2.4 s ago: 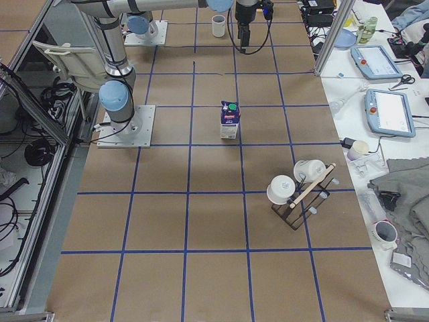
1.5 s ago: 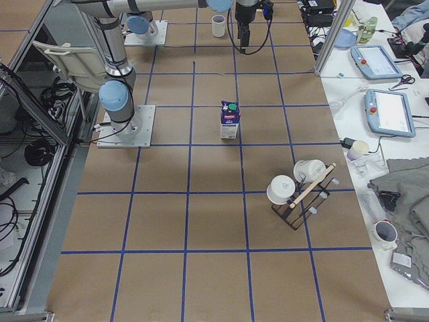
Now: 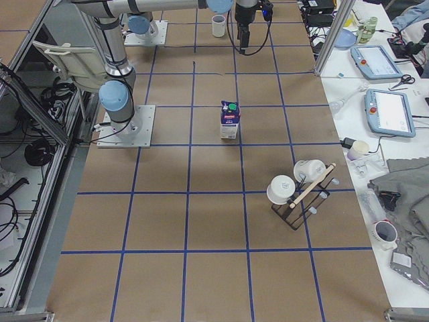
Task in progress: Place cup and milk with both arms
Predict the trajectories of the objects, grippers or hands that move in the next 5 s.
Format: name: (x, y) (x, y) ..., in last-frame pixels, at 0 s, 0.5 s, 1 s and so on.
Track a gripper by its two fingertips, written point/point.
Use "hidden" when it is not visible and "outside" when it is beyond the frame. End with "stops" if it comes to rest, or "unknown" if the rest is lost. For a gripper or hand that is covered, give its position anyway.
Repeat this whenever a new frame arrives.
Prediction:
white cup: (219, 26) (219, 26) (219, 26) (219, 26) hidden hidden hidden (223, 23) (231, 20) (242, 19) (248, 31)
robot's left gripper: outside outside outside/(227, 1) (217, 2)/(222, 9) (216, 9)/(221, 16) (213, 14)/(218, 21) (214, 16)/(220, 22) (217, 20)/(218, 21) (227, 13)/(228, 13) (239, 13)/(239, 13) (245, 25)/(245, 25)
robot's right gripper: (240, 40)/(242, 54) (240, 41)/(242, 54) (240, 41)/(242, 54) (240, 41)/(242, 54) (241, 40)/(243, 53) (243, 47)/(245, 61) (240, 74)/(242, 89) (232, 96)/(233, 111) (232, 103)/(233, 117) (229, 107)/(230, 115) (234, 102)/(235, 108)

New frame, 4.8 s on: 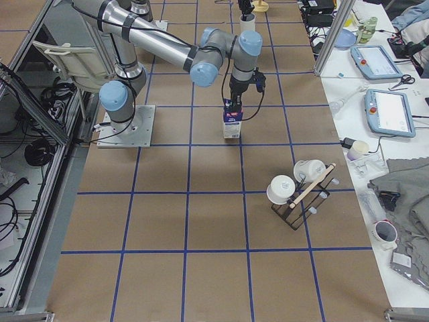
blue and white milk carton: (233, 119) (239, 100) (246, 86) (253, 79) (259, 74) (258, 73) stops
white cup: (247, 25) (250, 44) (252, 58) (251, 62) stops
robot's left gripper: (243, 20)/(244, 20) (246, 37)/(246, 37) (246, 53)/(247, 54) (244, 54)/(249, 58) (245, 34)/(252, 43) (245, 14)/(250, 23) (243, 2)/(248, 10) outside outside outside outside
robot's right gripper: (232, 105)/(232, 112) (239, 87)/(239, 93) (248, 68)/(248, 74) (259, 64)/(259, 69) (259, 58)/(260, 64) (255, 55)/(256, 60) (254, 58)/(255, 62) (254, 56)/(255, 63) (261, 42)/(263, 55) (256, 35)/(257, 49) (242, 34)/(243, 49)

